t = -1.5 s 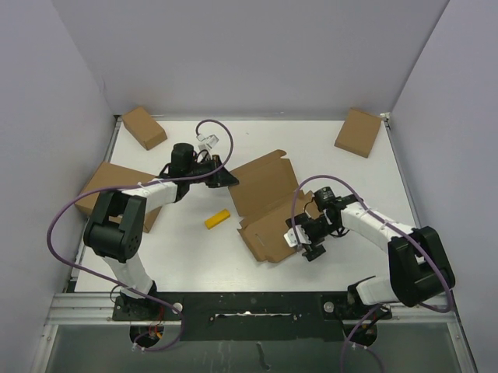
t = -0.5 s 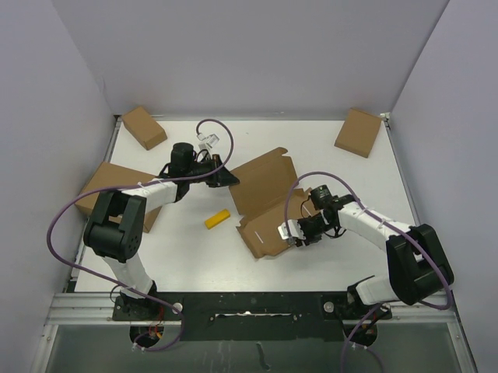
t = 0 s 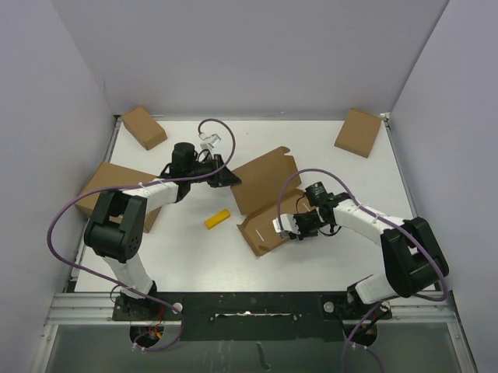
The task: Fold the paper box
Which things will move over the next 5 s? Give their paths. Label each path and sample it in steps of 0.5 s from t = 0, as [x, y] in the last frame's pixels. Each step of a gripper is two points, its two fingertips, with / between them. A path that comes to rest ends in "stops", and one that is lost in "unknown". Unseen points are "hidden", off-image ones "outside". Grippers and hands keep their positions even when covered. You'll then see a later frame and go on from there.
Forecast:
brown cardboard box blank: [269, 200] [273, 201] [277, 202] [282, 201] [280, 199] [279, 198] [273, 192] [272, 195] [272, 198] [272, 202] [276, 209]
robot's left gripper: [240, 181]/[241, 181] [241, 182]/[242, 182] [241, 179]/[242, 179] [244, 176]/[245, 176] [244, 177]/[245, 178] [243, 176]/[244, 177] [244, 165]/[244, 166] [246, 181]/[247, 182] [246, 185]/[247, 186] [248, 190]/[249, 191] [248, 193]/[249, 194]
robot's right gripper: [293, 237]/[292, 234] [298, 234]/[295, 215] [320, 204]/[331, 188] [322, 194]/[333, 186] [317, 188]/[322, 182] [316, 190]/[317, 189] [308, 173]/[309, 171] [304, 182]/[305, 181] [305, 187]/[306, 185] [305, 193]/[306, 191] [307, 201]/[308, 197]

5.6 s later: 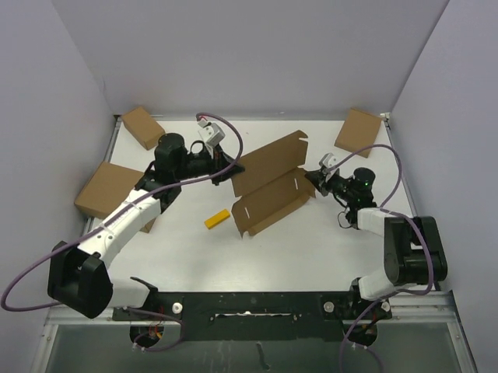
brown cardboard box blank: [272, 183] [272, 183] [274, 188] [278, 196] [275, 187] [270, 177] [266, 168] [261, 164] [259, 162] [259, 165] [260, 171]
robot's left gripper: [245, 167]/[245, 168] [247, 166]/[247, 167] [249, 170]/[249, 171] [251, 173]/[251, 174] [249, 171]/[250, 172] [247, 154]/[248, 156] [243, 161]/[244, 162] [236, 155]/[237, 156] stops
robot's right gripper: [306, 174]/[307, 173] [306, 172]/[308, 171] [307, 180]/[310, 176] [309, 191]/[315, 177] [334, 176]/[340, 167] [327, 170]/[331, 167] [322, 166]/[327, 163] [312, 159]/[319, 150] [300, 142]/[301, 140] [291, 160]/[292, 154] [289, 171]/[289, 163]

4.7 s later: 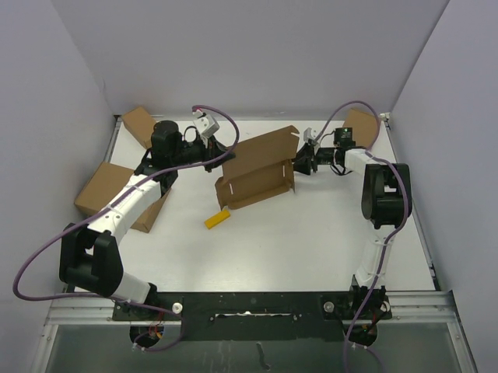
brown cardboard box blank: [258, 167] [261, 175] [266, 185] [272, 192] [273, 190] [274, 184] [274, 178] stops
robot's left gripper: [234, 153]/[235, 154] [235, 156]/[235, 157] [238, 159]/[239, 160] [246, 170]/[247, 171] [246, 169]/[247, 170] [247, 159]/[248, 161] [247, 159]/[248, 161] [250, 165]/[251, 167] [250, 166]/[250, 167] stops
robot's right gripper: [288, 167]/[289, 161] [290, 173]/[290, 165] [307, 167]/[309, 159] [321, 172]/[323, 165] [320, 183]/[325, 174] [310, 184]/[317, 167] [310, 174]/[313, 169] [313, 182]/[314, 180] [313, 186]/[314, 185] [314, 190]/[316, 185] [328, 178]/[330, 171]

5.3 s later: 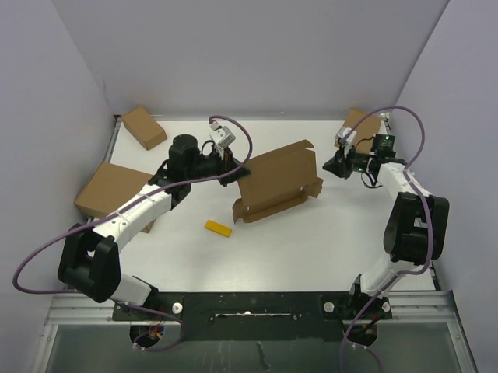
brown cardboard box blank: [277, 181] [275, 181] [275, 181] [274, 181] [273, 180] [272, 179] [271, 179] [273, 174] [276, 179] [279, 194] [281, 209]
robot's left gripper: [249, 170]/[250, 171] [249, 170]/[249, 171] [249, 169]/[249, 170] [249, 170]/[249, 171] [248, 170]/[249, 171] [248, 169]/[249, 170] [246, 167]/[246, 167] [242, 161]/[243, 162] [236, 161]/[243, 164] [226, 176]/[236, 175] [230, 197]/[240, 193]
robot's right gripper: [323, 167]/[324, 165] [312, 186]/[314, 177] [309, 193]/[310, 183] [304, 192]/[305, 184] [301, 190]/[302, 184] [299, 190]/[301, 183] [298, 186]/[300, 182] [300, 178]/[301, 175] [310, 188]/[311, 187] [314, 199]/[315, 197] [315, 201]/[316, 199]

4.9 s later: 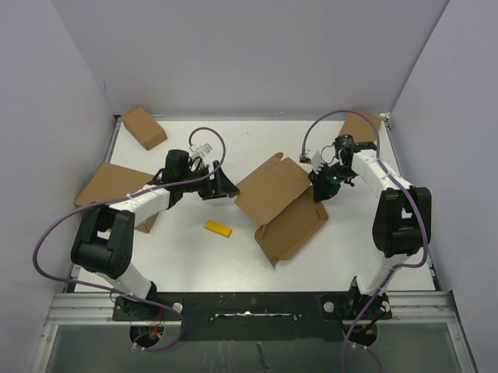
robot's left gripper: [227, 194]/[239, 190] [242, 193]/[242, 192] [241, 195]/[242, 194] [240, 196]/[241, 195] [239, 196]/[240, 195] [239, 196]/[239, 195] [238, 195]/[239, 195] [239, 196]/[239, 195] [240, 195]/[240, 195] [240, 195]/[241, 194] [244, 178]/[245, 178]
robot's right gripper: [315, 200]/[316, 199] [313, 204]/[314, 202] [312, 208]/[313, 205] [311, 212]/[313, 209] [314, 212]/[315, 211] [314, 213]/[317, 209] [316, 209]/[317, 208] [314, 209]/[317, 204] [311, 206]/[312, 203] [309, 207]/[314, 200] [314, 189]/[325, 174]

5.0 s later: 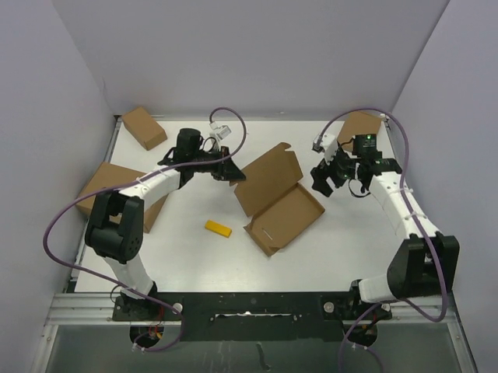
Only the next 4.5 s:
brown cardboard box blank: [277, 199] [279, 201] [283, 213] [281, 213] [280, 210] stops
robot's left gripper: [245, 176]/[245, 177] [249, 175]/[250, 175] [257, 183]/[257, 184] [256, 182]/[257, 183] [235, 182]/[242, 187] [236, 204]/[238, 204] [240, 206]/[241, 206] [245, 208]/[246, 208] stops
robot's right gripper: [312, 187]/[326, 169] [310, 178]/[323, 160] [305, 182]/[311, 169] [305, 182]/[305, 181] stops

